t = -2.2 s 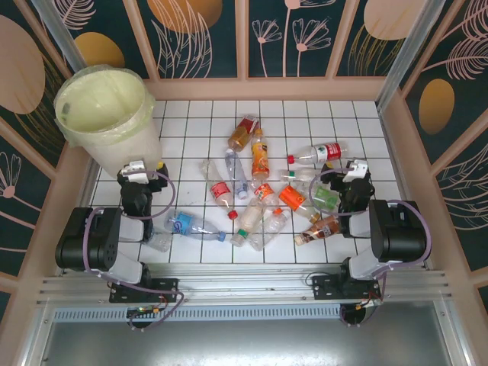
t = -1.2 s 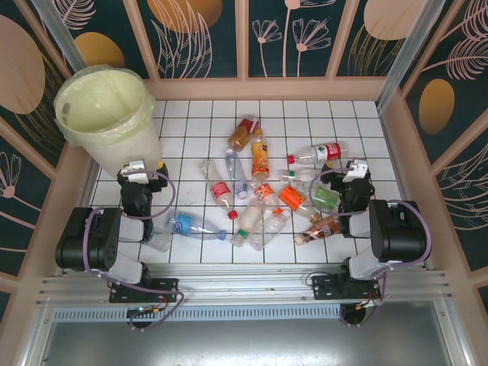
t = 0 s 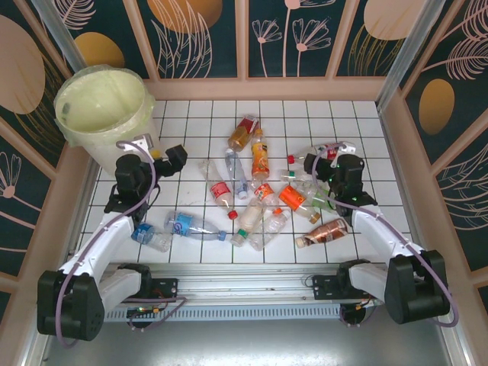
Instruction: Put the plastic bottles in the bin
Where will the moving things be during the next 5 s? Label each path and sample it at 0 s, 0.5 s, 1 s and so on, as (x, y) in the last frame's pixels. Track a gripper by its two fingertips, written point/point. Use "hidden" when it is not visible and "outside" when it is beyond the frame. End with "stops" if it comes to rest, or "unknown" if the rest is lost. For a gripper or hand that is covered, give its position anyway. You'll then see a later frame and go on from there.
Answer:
orange juice bottle with yellow cap: (260, 155) (260, 155) (260, 155) (260, 155) (260, 155) (260, 155) (260, 155) (260, 153) (263, 145) (269, 133) (267, 138)
robot's left gripper: (160, 151)/(181, 146) (178, 148)/(199, 143) (216, 136)/(239, 132) (244, 144)/(268, 142) (247, 149)/(269, 148) (248, 156)/(268, 155) (249, 158)/(267, 157) (253, 159)/(267, 158) (259, 147)/(271, 147) (267, 140)/(278, 143) (265, 137)/(276, 141)
robot's right gripper: (312, 156)/(336, 161) (291, 162)/(313, 164) (292, 160)/(314, 162) (303, 159)/(327, 165) (308, 163)/(333, 170) (309, 164)/(333, 170) (310, 165)/(334, 172) (309, 168)/(333, 176) (308, 168)/(329, 176) (301, 150)/(316, 155) (299, 142)/(311, 147)

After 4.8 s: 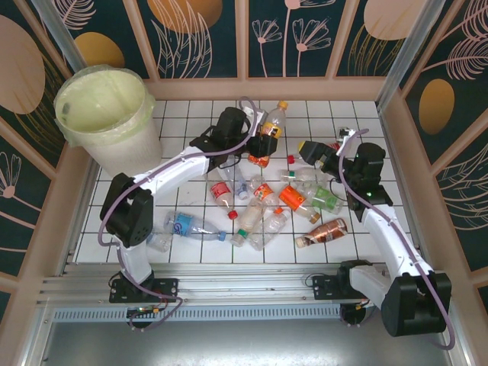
orange juice bottle with yellow cap: (268, 136) (266, 142) (269, 143) (271, 146) (271, 147) (272, 149) (273, 149) (271, 145) (247, 121) (196, 84) (133, 53)
robot's left gripper: (265, 139)/(276, 143) (264, 145)/(275, 149) (268, 147)/(277, 152) (270, 148)/(279, 153) (268, 148)/(280, 155) (269, 148)/(282, 156) (275, 152)/(282, 157) (274, 149)/(282, 153) (248, 133)/(257, 134) (201, 89)/(212, 88) (128, 59)/(141, 55)
robot's right gripper: (300, 144)/(313, 149) (297, 138)/(307, 141) (280, 130)/(289, 133) (271, 125)/(280, 128) (272, 126)/(278, 128) (271, 128)/(279, 128) (272, 130)/(281, 130) (274, 128)/(287, 129) (288, 133)/(307, 128) (293, 144)/(313, 135) (289, 149)/(307, 140)

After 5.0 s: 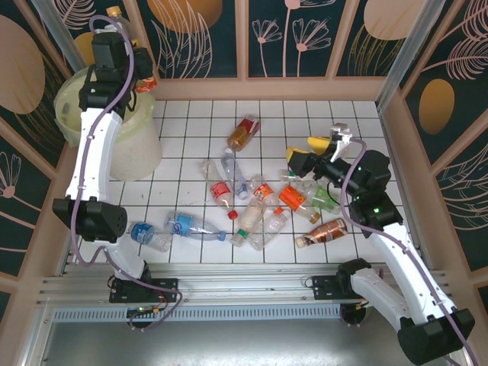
orange juice bottle with yellow cap: (133, 53) (113, 76) (122, 99) hidden hidden hidden hidden hidden hidden hidden hidden
small clear bottle with orange label and cap: (265, 194) (265, 194) (265, 194) (265, 194) (265, 194) (265, 194) (265, 194) (265, 194) (265, 192) (263, 187) (267, 171)
robot's left gripper: (129, 59)/(142, 55) (102, 78)/(115, 72) (113, 105)/(128, 100) (106, 107)/(133, 98) (89, 98)/(120, 86) (138, 108)/(167, 104) (183, 131)/(206, 133) (189, 131)/(210, 134) (190, 132)/(211, 134) (194, 135)/(214, 136) (204, 142)/(222, 144)
robot's right gripper: (289, 149)/(307, 140) (284, 154)/(302, 144) (281, 154)/(299, 146) (276, 159)/(294, 152) (267, 168)/(283, 162) (261, 178)/(276, 173) (253, 182)/(268, 176) (253, 185)/(268, 179) (252, 185)/(264, 180) (250, 177)/(260, 173) (258, 154)/(268, 151)

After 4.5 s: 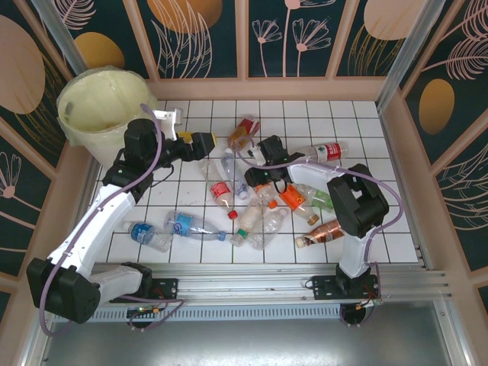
small clear bottle with orange label and cap: (263, 187) (267, 171) (271, 155) (275, 142) (276, 141) (275, 141) (268, 138) (258, 132) (210, 88) (171, 81) (130, 73)
robot's left gripper: (194, 135)/(214, 136) (203, 141)/(221, 143) (235, 162)/(248, 166) (263, 158)/(271, 163) (274, 150)/(279, 155) (278, 147)/(284, 151) (278, 148)/(282, 150) (263, 141)/(270, 142) (214, 97)/(227, 98) (158, 74)/(174, 72) (124, 74)/(140, 69)
robot's right gripper: (250, 178)/(260, 174) (257, 156)/(267, 153) (265, 130)/(274, 129) (267, 125)/(272, 124) (268, 124)/(272, 123) (267, 125)/(272, 124) (267, 126)/(272, 124) (278, 129)/(288, 125) (288, 148)/(302, 140) (282, 155)/(297, 147) (271, 162)/(286, 153)

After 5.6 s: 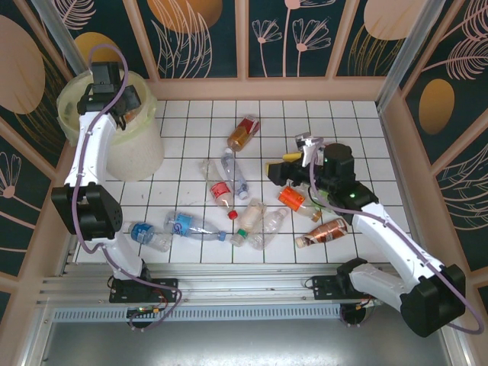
bottle with wide orange label and gold cap: (299, 204) (299, 204) (299, 204) (297, 206) (295, 209) (292, 209) (289, 202) (283, 172) (276, 160) stops
robot's left gripper: (113, 103)/(129, 97) (108, 107)/(132, 98) (101, 105)/(130, 93) (144, 116)/(172, 111) (176, 121)/(199, 122) (199, 127)/(221, 130) (209, 133)/(230, 138) (241, 158)/(256, 166) (268, 167)/(279, 174) (274, 158)/(281, 163) (278, 159)/(283, 162)
robot's right gripper: (266, 165)/(283, 158) (275, 177)/(291, 175) (285, 191)/(302, 191) (281, 193)/(299, 191) (280, 199)/(298, 195) (278, 199)/(294, 195) (278, 194)/(291, 191) (276, 151)/(288, 150) (270, 140)/(278, 138) stops

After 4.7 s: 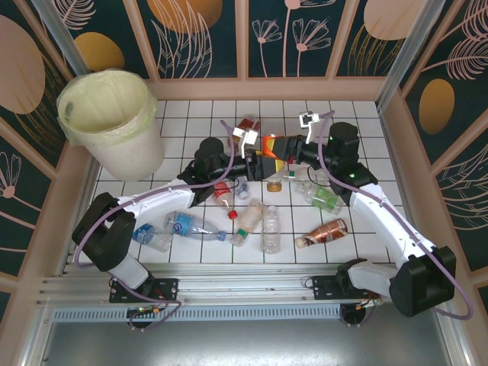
bottle with wide orange label and gold cap: (274, 162) (275, 162) (271, 149) (226, 122) (182, 94) (141, 74) (119, 82) (115, 91) (119, 96) hidden hidden
robot's left gripper: (276, 158)/(283, 163) (278, 158)/(284, 161) (271, 145)/(280, 148) (224, 101)/(238, 102) (169, 85)/(185, 83) (132, 74)/(148, 70) (103, 84)/(120, 79) (105, 98)/(120, 93) (111, 105)/(130, 98) (92, 100)/(122, 89) (125, 116)/(154, 110)
robot's right gripper: (269, 142)/(276, 140) (269, 142)/(278, 140) (275, 143)/(290, 137) (287, 154)/(306, 150) (286, 161)/(305, 156) (284, 166)/(303, 162) (282, 168)/(301, 164) (275, 176)/(294, 171) (270, 183)/(288, 178) (267, 193)/(285, 191) (271, 212)/(290, 214)

